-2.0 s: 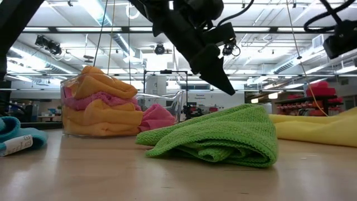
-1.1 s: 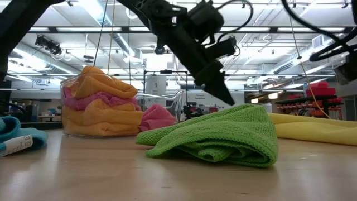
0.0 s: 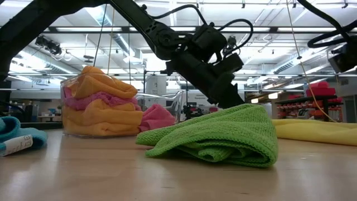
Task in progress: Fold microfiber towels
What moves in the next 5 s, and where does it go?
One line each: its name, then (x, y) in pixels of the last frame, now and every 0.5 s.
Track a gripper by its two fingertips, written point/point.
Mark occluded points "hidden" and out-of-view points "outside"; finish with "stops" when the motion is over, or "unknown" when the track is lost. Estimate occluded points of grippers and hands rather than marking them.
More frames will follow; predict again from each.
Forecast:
yellow microfiber towel: (298, 130) (296, 124) (288, 119) (290, 124) (290, 128) (292, 127) (294, 127) (296, 128) (296, 128) (295, 130) (295, 132)
robot's left gripper: (250, 115)/(252, 115) (242, 91)/(242, 91) (225, 79)/(225, 79) (229, 95)/(229, 95) (229, 115)/(229, 116) (242, 101)/(243, 102) (227, 127)/(228, 128) (231, 127)/(231, 127) (228, 112)/(228, 112) (220, 116)/(220, 117) (217, 109)/(218, 109)
robot's right gripper: outside outside outside outside outside outside outside (355, 109)/(353, 109) (346, 109)/(345, 108) (347, 109)/(345, 108) (346, 97)/(337, 92)

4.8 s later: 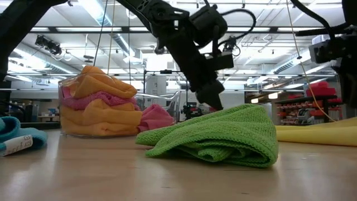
yellow microfiber towel: (295, 132) (295, 132) (290, 132) (281, 132) (277, 131) (271, 130) (264, 130) (261, 130) (261, 131) (265, 133) (266, 134)
clear bin of orange and pink towels: (117, 107) (117, 107) (109, 107) stops
robot's left gripper: (221, 110)/(222, 111) (215, 116)/(215, 117) (199, 134)/(199, 136) (207, 120)/(208, 120) (210, 115)/(210, 116) (204, 117)/(204, 117) (207, 116)/(207, 116) (192, 103)/(192, 104) (178, 93)/(178, 93) (180, 92)/(180, 92) (214, 100)/(214, 101)
robot's right gripper: (356, 107)/(349, 102) (325, 99)/(315, 95) (308, 127)/(302, 124) (298, 135)/(293, 129) (293, 117)/(285, 113) (321, 139)/(318, 137) (299, 130)/(301, 125) (245, 115)/(246, 114) (217, 136)/(218, 134) (312, 127)/(296, 127) (303, 98)/(292, 96)

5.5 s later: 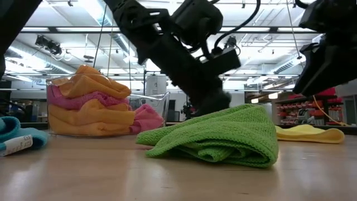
yellow microfiber towel: (266, 134) (266, 134) (262, 134) (262, 134) (262, 134) (260, 133) (260, 133) (259, 133) stops
green microfiber towel: (219, 137) (218, 136) (212, 133) (206, 133) (203, 134) stops
robot's left gripper: (236, 117)/(241, 125) (241, 123)/(247, 133) (234, 121)/(237, 128) (228, 120)/(229, 121) (230, 118)/(232, 126) (224, 125)/(230, 133) (228, 126)/(229, 128) (225, 125)/(225, 126) (219, 131)/(218, 132) (208, 135)/(207, 137) (208, 136)/(207, 137)
robot's right gripper: (305, 96)/(296, 93) (302, 94)/(294, 91) (302, 94)/(294, 91) (303, 101)/(294, 98) (306, 111)/(296, 107) (305, 109)/(295, 106) (305, 109)/(295, 106) (305, 109)/(295, 106) (309, 111)/(298, 108) (307, 136)/(292, 127) (309, 141)/(288, 127)

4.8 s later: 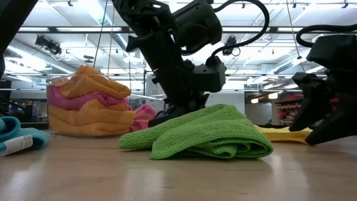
yellow microfiber towel: (257, 134) (256, 134) (256, 134) (259, 130) (263, 121) (266, 115) (269, 116) (278, 116) (287, 117) (290, 121) (290, 128)
robot's left gripper: (207, 136)/(207, 136) (207, 137)/(207, 137) (207, 137)/(207, 138) (219, 113)/(217, 120) (227, 114)/(225, 124) (225, 126)/(225, 135) (222, 127)/(222, 127) (232, 98)/(232, 98) (233, 103)/(233, 103) (237, 110)/(237, 110) (236, 126)/(236, 127)
robot's right gripper: (307, 142)/(291, 131) (311, 148)/(284, 128) (298, 145)/(286, 133) (291, 121)/(290, 121) (273, 102)/(273, 102) (273, 91)/(272, 91) (281, 94)/(281, 94) (324, 88)/(323, 88) (336, 93)/(335, 93) (330, 109)/(330, 109) (323, 126)/(321, 126)

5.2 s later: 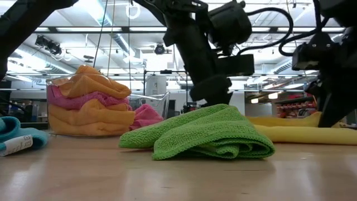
robot's left gripper: (233, 132)/(233, 133) (232, 132)/(232, 134) (239, 112)/(238, 121) (233, 130)/(233, 135) (231, 134)/(231, 138) (232, 132)/(233, 137) (237, 123)/(235, 127) (237, 121)/(234, 126) (237, 121)/(233, 127) (253, 119)/(250, 129) (255, 118)/(254, 127)
robot's right gripper: (321, 128)/(318, 128) (323, 127)/(316, 127) (327, 105)/(319, 106) (307, 111)/(299, 110) (326, 127)/(319, 126) (308, 104)/(301, 103) (316, 92)/(301, 93) (329, 100)/(298, 97) (340, 99)/(296, 89) (319, 144)/(290, 118) (303, 140)/(289, 125)

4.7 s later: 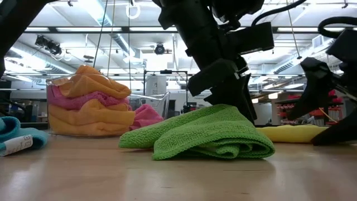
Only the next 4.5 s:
yellow microfiber towel: (286, 134) (282, 132) (278, 130) (278, 125) (283, 124) (283, 124) (277, 121) (274, 117) (282, 116) (289, 120)
robot's left gripper: (255, 118)/(253, 127) (255, 118)/(254, 126) (260, 116)/(263, 124) (251, 131)/(253, 141) (244, 132)/(244, 132) (243, 129)/(243, 129) (240, 127)/(241, 128) (238, 123)/(238, 123) (245, 111)/(246, 111) (249, 110)/(249, 110)
robot's right gripper: (310, 143)/(287, 120) (299, 134)/(292, 126) (289, 127)/(287, 124) (289, 111)/(287, 109) (310, 121)/(304, 118) (294, 97)/(279, 91) (281, 124)/(272, 111) (303, 136)/(293, 124) (317, 134)/(315, 133) (329, 136)/(329, 136)

